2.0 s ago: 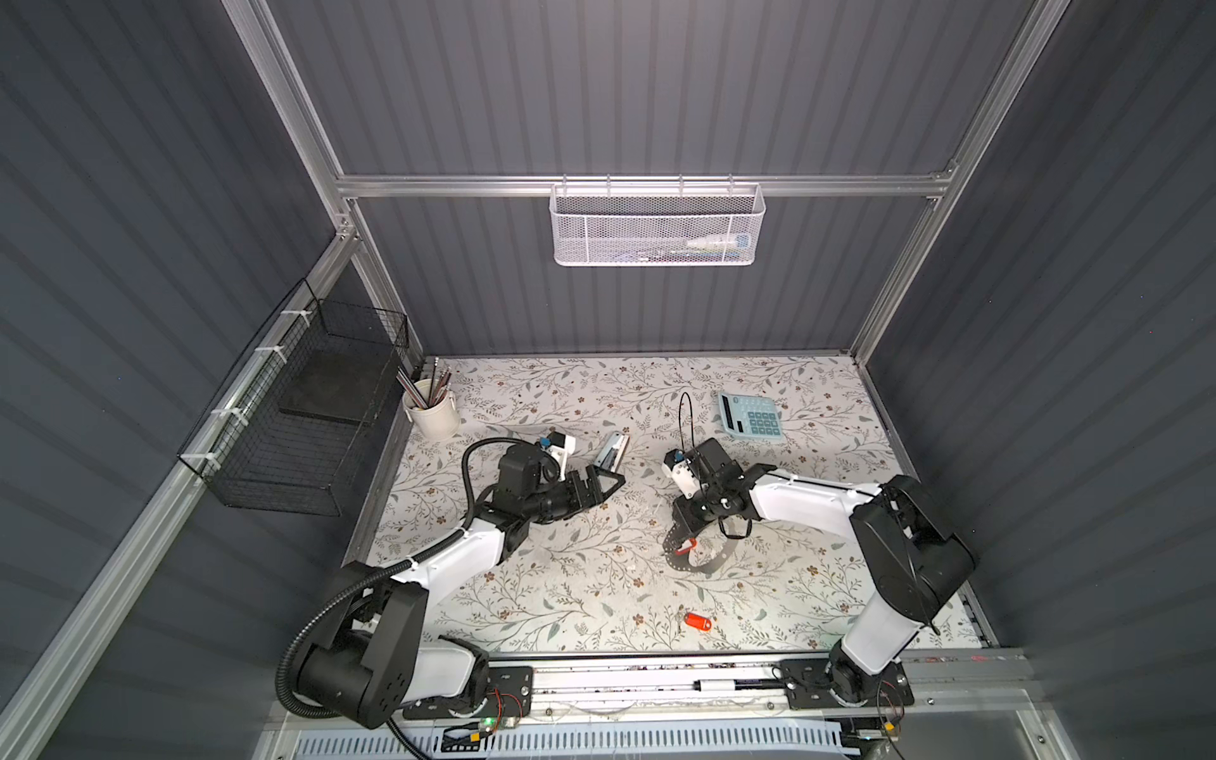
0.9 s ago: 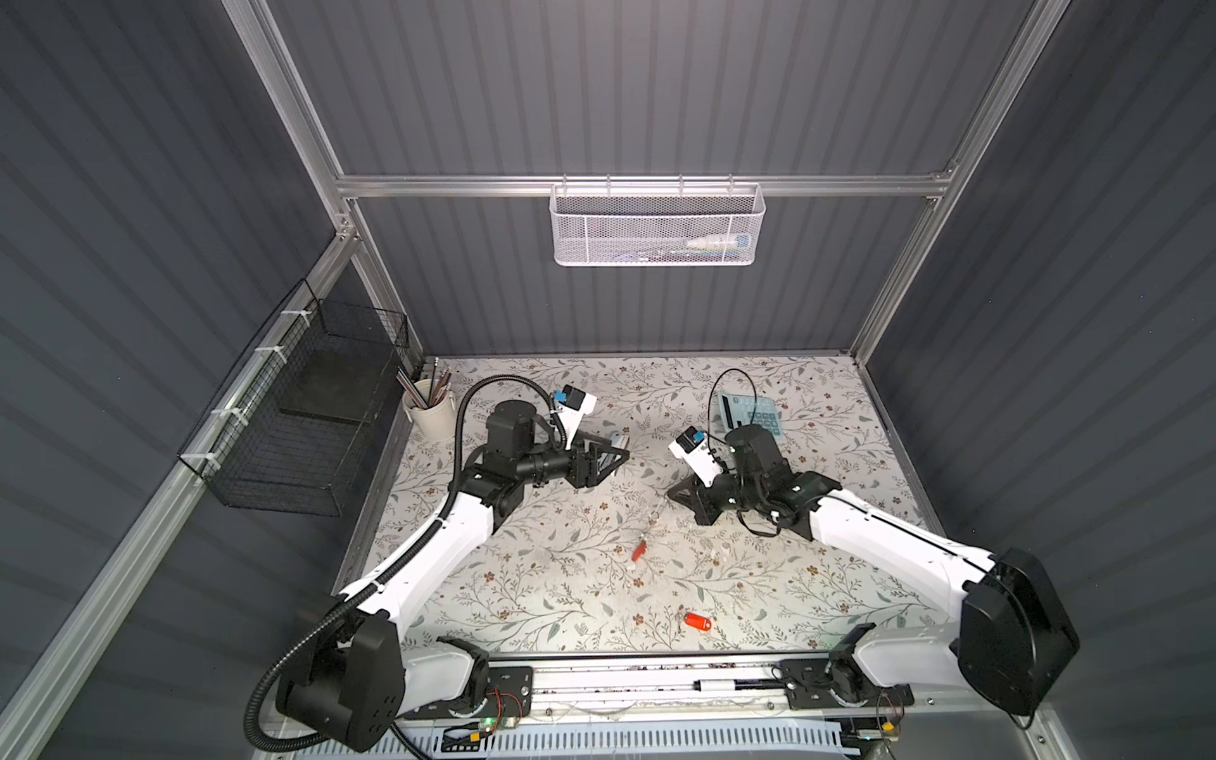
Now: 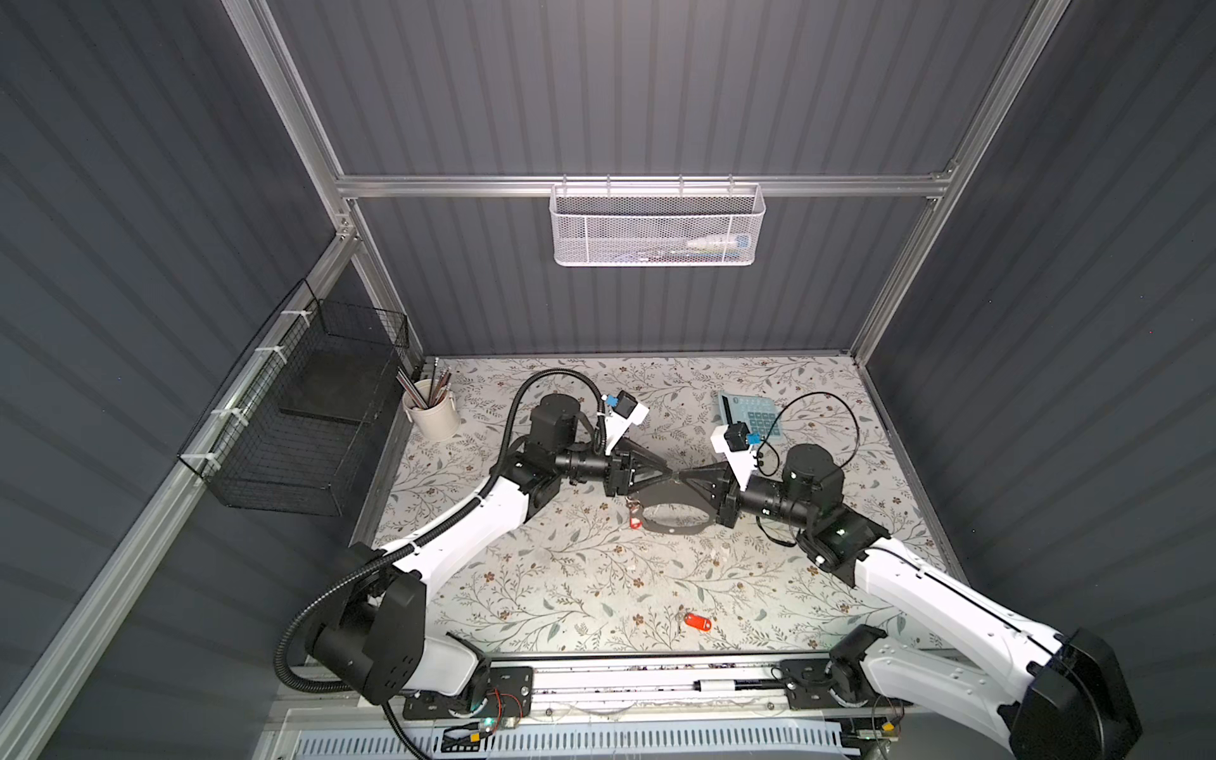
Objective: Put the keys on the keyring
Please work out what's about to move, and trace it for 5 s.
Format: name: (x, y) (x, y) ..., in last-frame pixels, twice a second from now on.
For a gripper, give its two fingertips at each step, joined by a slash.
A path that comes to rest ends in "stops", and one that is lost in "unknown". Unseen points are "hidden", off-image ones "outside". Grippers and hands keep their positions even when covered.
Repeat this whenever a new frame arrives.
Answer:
large metal keyring with red tag: (673, 503) (678, 498) (684, 490) (684, 490) (684, 487) (679, 488) (683, 490) (685, 492) stops
robot's left gripper: (666, 464)/(671, 473) (670, 459)/(673, 465) (679, 466)/(681, 472) (684, 472)/(685, 474) (687, 470)/(687, 471) (681, 464)/(682, 464) (685, 463)/(686, 464) (689, 471)/(690, 471) (691, 475)/(692, 475) (691, 477)/(691, 478) (690, 458)/(695, 470)
robot's right gripper: (681, 474)/(681, 474) (687, 472)/(687, 471) (688, 468)/(688, 467) (690, 470)/(690, 469) (695, 467)/(695, 467) (706, 470)/(711, 459) (704, 472)/(711, 456) (698, 477)/(701, 466) (696, 478)/(697, 474) stops

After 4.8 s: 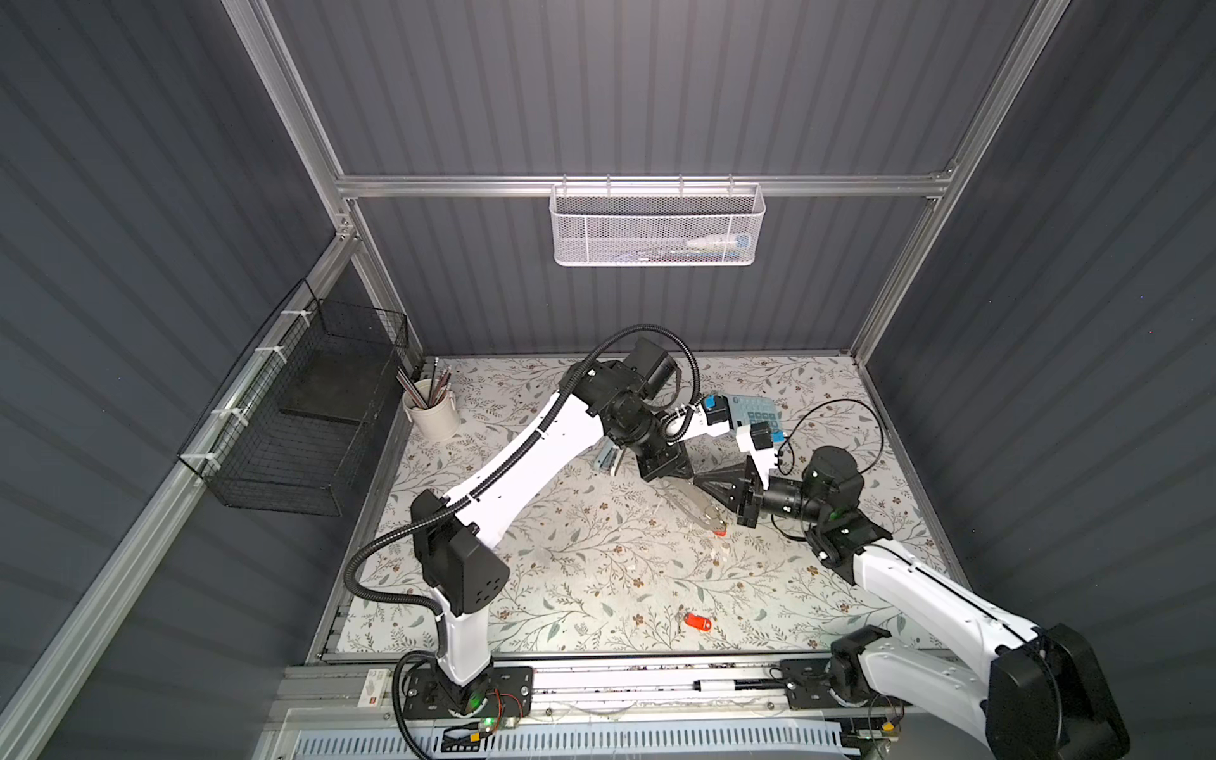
robot's left gripper: (691, 476)/(691, 477) (651, 444)/(664, 462) (671, 461)/(681, 476) (683, 462)/(689, 470) (689, 467)/(689, 467) (688, 462)/(689, 463) (691, 474)/(691, 475) (690, 477)/(690, 478) (691, 478)/(691, 479) (687, 458)/(692, 470) (651, 464)/(663, 477)
robot's right gripper: (694, 480)/(695, 479) (695, 475)/(695, 475) (695, 469)/(695, 469) (695, 469)/(696, 468) (693, 470)/(693, 469) (711, 468)/(713, 458) (708, 472)/(711, 460) (696, 482)/(697, 473) stops

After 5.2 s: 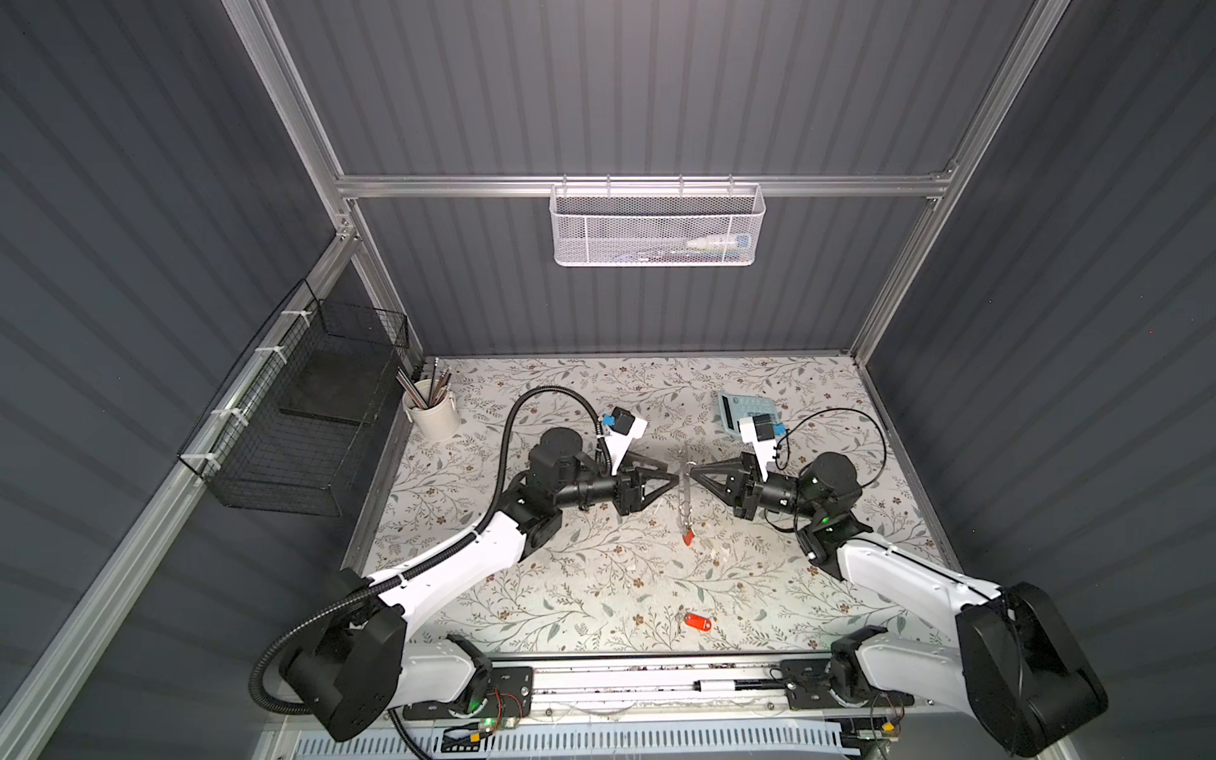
robot's left gripper: (666, 467)/(677, 479) (680, 465)/(687, 473) (685, 467)/(688, 471) (687, 468)/(687, 469) (688, 468)/(688, 469) (687, 475)/(687, 475) (690, 470)/(691, 471) stops

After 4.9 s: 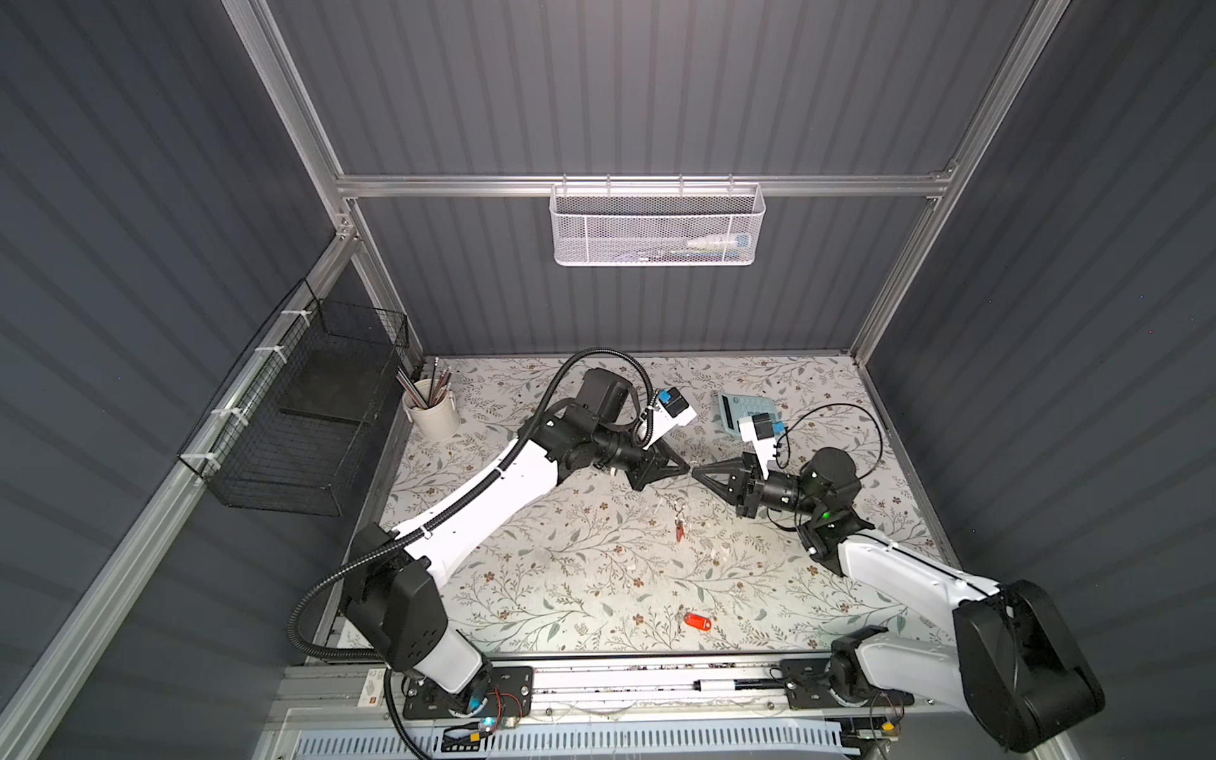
large metal keyring with red tag: (686, 484) (687, 483) (685, 483) (686, 481) (688, 479) (688, 477) (680, 475) (661, 462) (657, 460) (649, 469) (641, 477)
robot's left gripper: (688, 470)/(688, 471) (668, 469)/(677, 479) (675, 457)/(682, 466) (684, 462)/(690, 468) (692, 460)/(692, 461) (692, 459)/(693, 460) (680, 454)/(681, 454) (662, 435)/(663, 436) (651, 436)/(652, 436) (636, 450)/(637, 451) (624, 461)/(625, 461)
robot's right gripper: (693, 473)/(693, 472) (692, 467)/(692, 467) (692, 466)/(692, 466) (692, 466)/(692, 466) (693, 466)/(693, 466) (698, 467)/(698, 461) (724, 458)/(730, 450) (732, 464)/(747, 464) (713, 510)/(731, 511) (695, 581)/(711, 579) (683, 612)/(698, 607)

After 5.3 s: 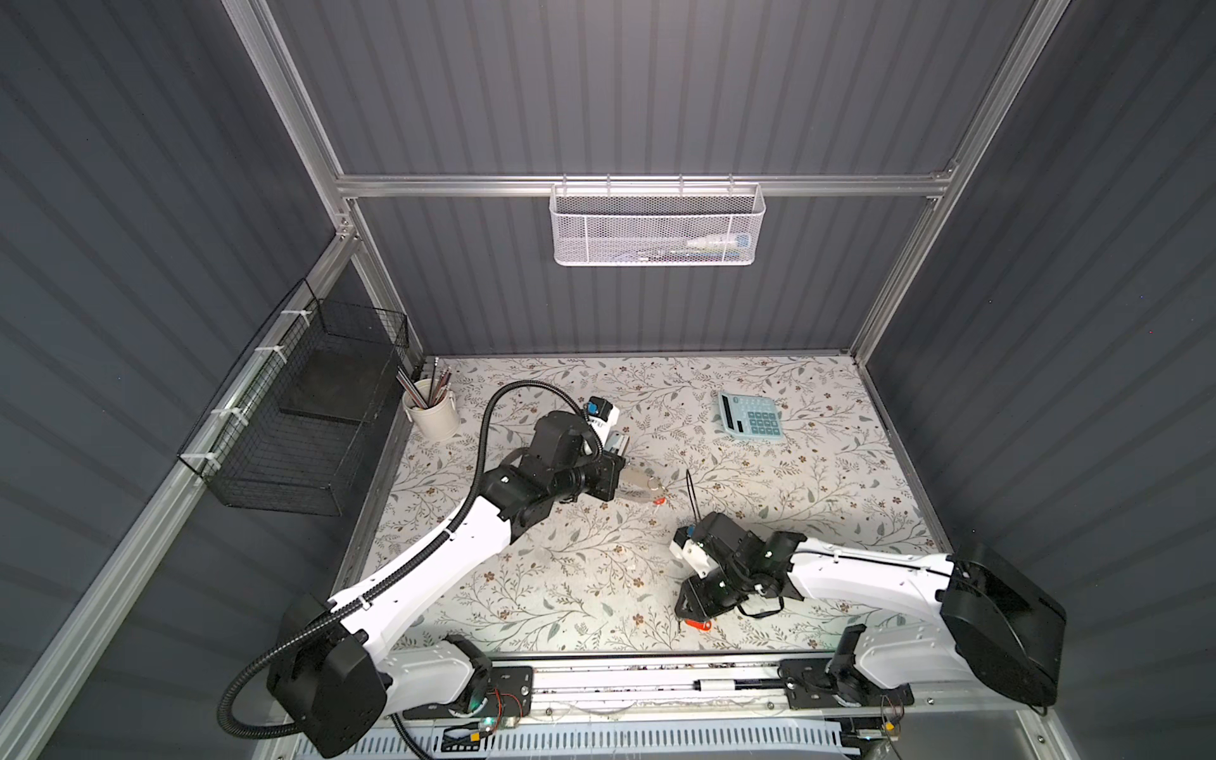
key with red head: (695, 619) (689, 619) (683, 618) (696, 577) (705, 559) stops
robot's right gripper: (677, 613)/(689, 608) (677, 616)/(684, 612) (678, 608)/(679, 608) (702, 563)/(703, 563) (720, 544)/(721, 544) (712, 517)/(725, 519) (709, 546)/(719, 546) stops

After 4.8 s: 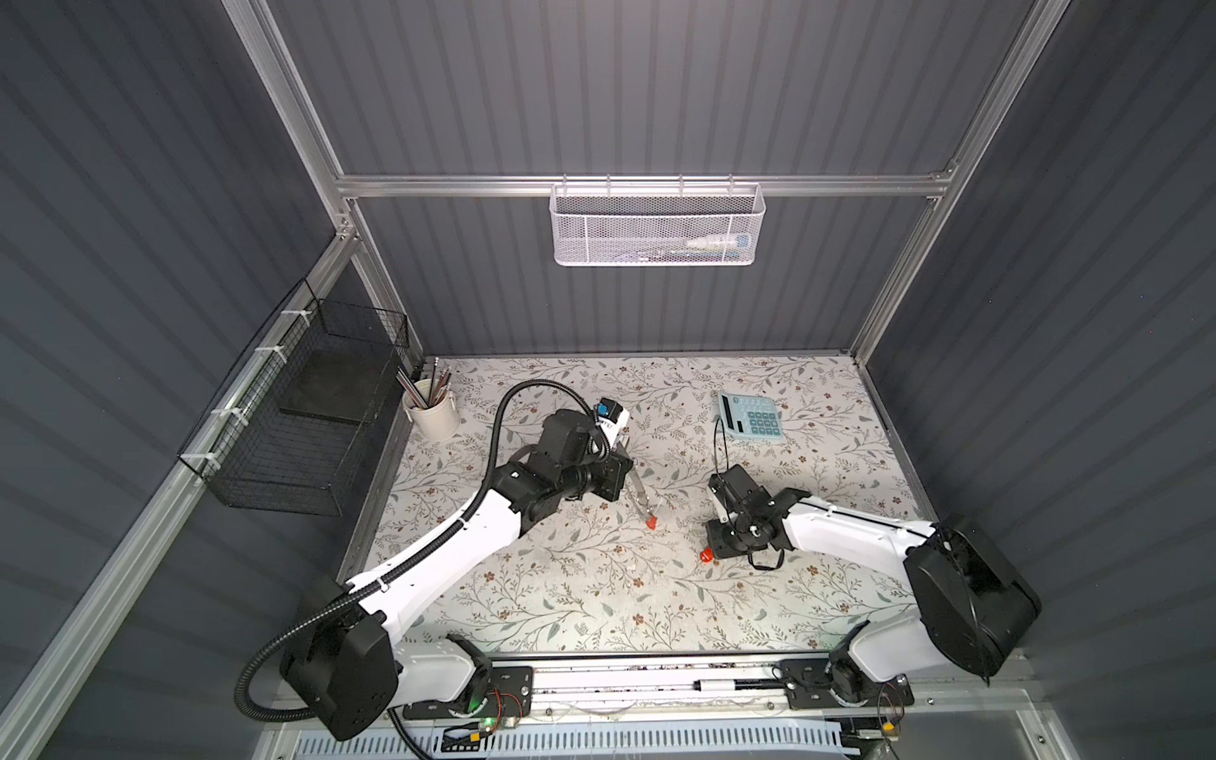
large metal keyring with red tag: (636, 488) (640, 488) (644, 486) (650, 505) (657, 521) (663, 521) (671, 523) (671, 518) (671, 513) stops
key with red head: (709, 553) (709, 553) hidden hidden (693, 513) (682, 518) (682, 512) (679, 508) (676, 503) stops
robot's left gripper: (631, 465)/(632, 465) (632, 465)/(633, 465) (633, 466)/(633, 466) (642, 478)/(642, 478) (657, 499)/(657, 500) (668, 500)/(668, 500) (672, 499)/(673, 500) (670, 497)/(671, 498) (667, 494)/(668, 494) (667, 491)/(667, 492) (675, 481)/(676, 481)
robot's right gripper: (713, 544)/(721, 543) (717, 542)/(720, 541) (708, 526)/(709, 525) (696, 516)/(696, 515) (694, 498)/(694, 497) (683, 508)/(684, 507) (681, 501)/(681, 500) (678, 498)/(679, 498) stops

